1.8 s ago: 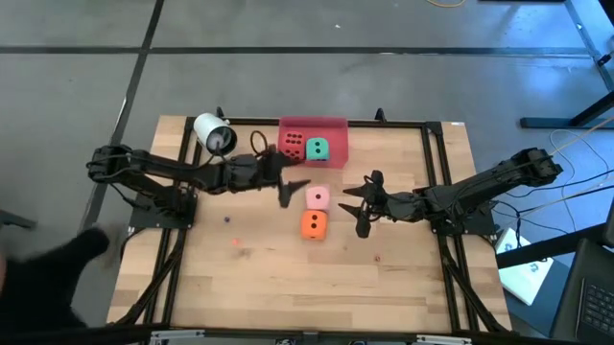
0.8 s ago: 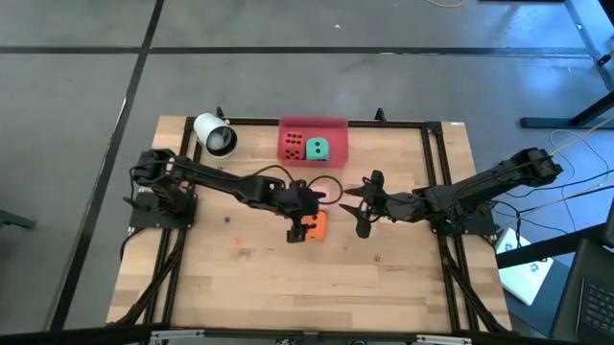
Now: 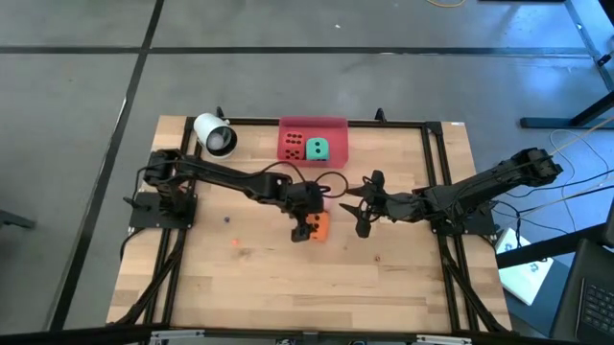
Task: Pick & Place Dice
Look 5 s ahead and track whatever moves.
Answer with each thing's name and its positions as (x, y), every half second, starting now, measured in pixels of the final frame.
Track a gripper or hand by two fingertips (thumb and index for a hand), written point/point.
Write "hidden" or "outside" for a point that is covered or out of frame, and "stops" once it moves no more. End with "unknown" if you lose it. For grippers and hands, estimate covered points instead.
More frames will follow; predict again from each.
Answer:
robot's right gripper: (340, 204)/(344, 191) (340, 204)/(344, 192) (340, 204)/(345, 192) (340, 205)/(345, 193) (340, 205)/(345, 193) (341, 200)/(347, 188) (346, 193)/(352, 182) stops

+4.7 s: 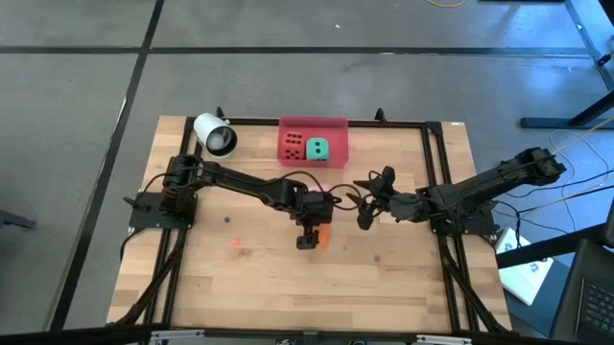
orange die: (319, 232) (319, 226) (318, 200) (316, 150) (316, 120) (316, 122) (316, 127) stops
human hand: outside outside outside outside (286, 342)/(290, 322) (291, 339)/(297, 315) (300, 333)/(298, 315) (302, 330)/(296, 316) stops
robot's left gripper: (319, 224)/(317, 244) (320, 221)/(318, 242) (315, 189)/(314, 213) (314, 139)/(315, 162) (317, 102)/(320, 123) (318, 112)/(319, 132) (320, 117)/(321, 136) stops

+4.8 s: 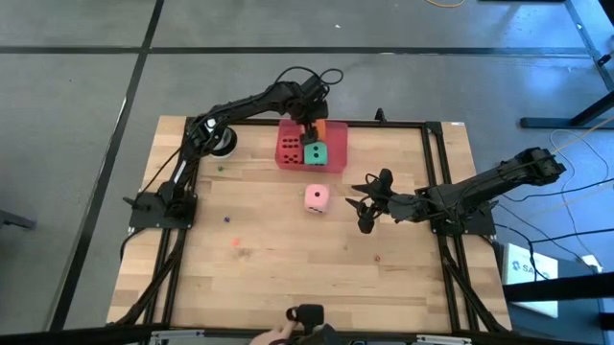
orange die: (314, 131) (314, 131) (314, 130) (316, 129) (319, 132) (320, 138) (320, 139) stops
teal die: (316, 154) (317, 156) (317, 158) (318, 156) (319, 158) (318, 162) (318, 163) stops
human hand: (300, 327)/(295, 310) (296, 329)/(291, 314) (292, 330)/(287, 318) (300, 331)/(294, 321) (305, 334)/(297, 327) (303, 339)/(292, 335) (302, 340)/(289, 337) (300, 341)/(287, 340) outside outside outside
robot's left gripper: (315, 116)/(318, 137) (314, 121)/(319, 140) (313, 122)/(320, 140) (316, 117)/(319, 137) (322, 119)/(323, 140) (322, 127)/(323, 148) (321, 129)/(322, 150) (322, 130)/(323, 150) (326, 132)/(327, 153) (325, 124)/(326, 146) (299, 104)/(305, 127)
robot's right gripper: (346, 199)/(352, 187) (346, 199)/(352, 187) (346, 199)/(352, 187) (346, 195)/(353, 183) (346, 194)/(353, 183) (348, 173)/(356, 163) (337, 151)/(342, 144) (335, 137)/(335, 137) (322, 139)/(322, 139) (320, 145)/(320, 145) (320, 137)/(320, 136)

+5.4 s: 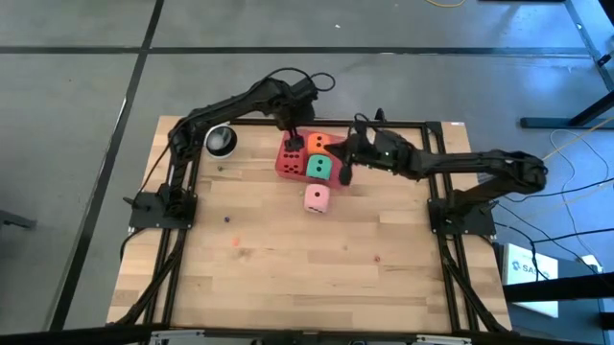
robot's left gripper: (294, 125)/(299, 146) (296, 147)/(300, 168) (296, 152)/(301, 174) (294, 156)/(298, 180) (290, 161)/(294, 189) (268, 161)/(276, 186) (274, 176)/(279, 200) (274, 183)/(278, 206) (274, 183)/(279, 205) (273, 180)/(279, 202) (271, 176)/(279, 198)
robot's right gripper: (324, 147)/(325, 146) (334, 184)/(334, 183) (337, 191)/(337, 191) (342, 178)/(342, 177) (335, 175)/(336, 174) (326, 181)/(326, 180) (327, 177)/(327, 177) (326, 181)/(327, 180) (326, 184)/(327, 183) (330, 200)/(327, 179) (327, 188)/(327, 169)

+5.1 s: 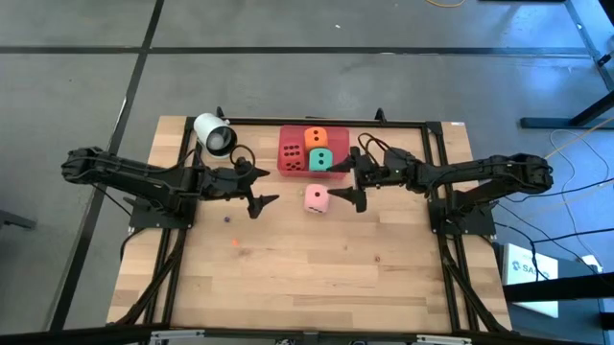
robot's right gripper: (327, 191)/(326, 171) (326, 191)/(323, 166) (325, 188)/(323, 164) (323, 178)/(326, 156) (320, 183)/(323, 159) (316, 196)/(319, 173) (316, 207)/(319, 184) (318, 204)/(322, 182) (321, 203)/(325, 182) (321, 203)/(326, 183) (321, 206)/(324, 190)

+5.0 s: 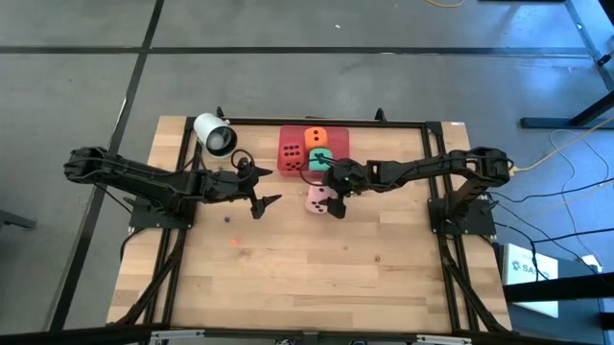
pink die: (319, 198) (319, 200) (318, 199) (319, 199) (319, 197) (319, 195) (317, 191) (314, 187) stops
robot's right gripper: (321, 206)/(324, 190) (321, 206)/(324, 189) (320, 199)/(322, 185) (323, 199)/(324, 189) (323, 194)/(323, 192) (325, 194)/(325, 191) (325, 186)/(325, 186) (324, 189)/(324, 187) (319, 199)/(319, 181) (316, 194)/(319, 173) (314, 201)/(314, 177)

